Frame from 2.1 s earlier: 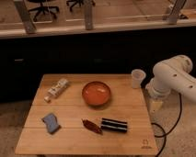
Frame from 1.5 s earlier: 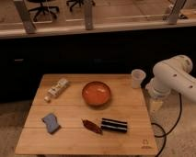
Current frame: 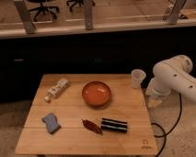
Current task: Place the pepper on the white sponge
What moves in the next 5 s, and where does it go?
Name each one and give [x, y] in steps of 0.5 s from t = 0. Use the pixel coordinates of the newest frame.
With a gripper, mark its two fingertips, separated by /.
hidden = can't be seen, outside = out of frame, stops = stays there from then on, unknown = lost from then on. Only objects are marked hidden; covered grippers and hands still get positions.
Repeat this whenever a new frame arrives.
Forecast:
robot gripper: [149, 107]/[154, 107] [148, 105]/[153, 105] [148, 104]/[152, 104] [149, 108]/[154, 107] [151, 112]/[155, 111] [151, 114]/[156, 112] stops

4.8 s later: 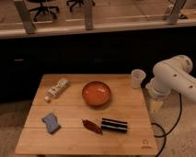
robot gripper: [151, 114]/[156, 112] [151, 114]/[156, 112] [151, 114]/[156, 112] [151, 114]/[156, 112] [146, 115]/[151, 114] [141, 116]/[145, 115] [136, 117]/[140, 116] [132, 118]/[135, 117] [127, 119]/[130, 118] [122, 120]/[125, 119] [117, 121]/[120, 120]

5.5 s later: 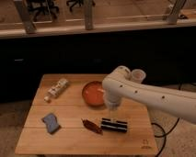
dark red pepper: [92, 127] [92, 127] [91, 127] [90, 127] [90, 127] [89, 127] [88, 127] [88, 128] [87, 128] stops
robot gripper: [112, 122]/[115, 122] [109, 123]/[112, 122] [106, 123]/[110, 123] [103, 124]/[107, 123] [100, 124]/[104, 124] [97, 124]/[102, 124] [94, 125]/[99, 125] [91, 125]/[97, 125] [89, 125]/[94, 126] [86, 126]/[91, 127] [83, 126]/[89, 127]

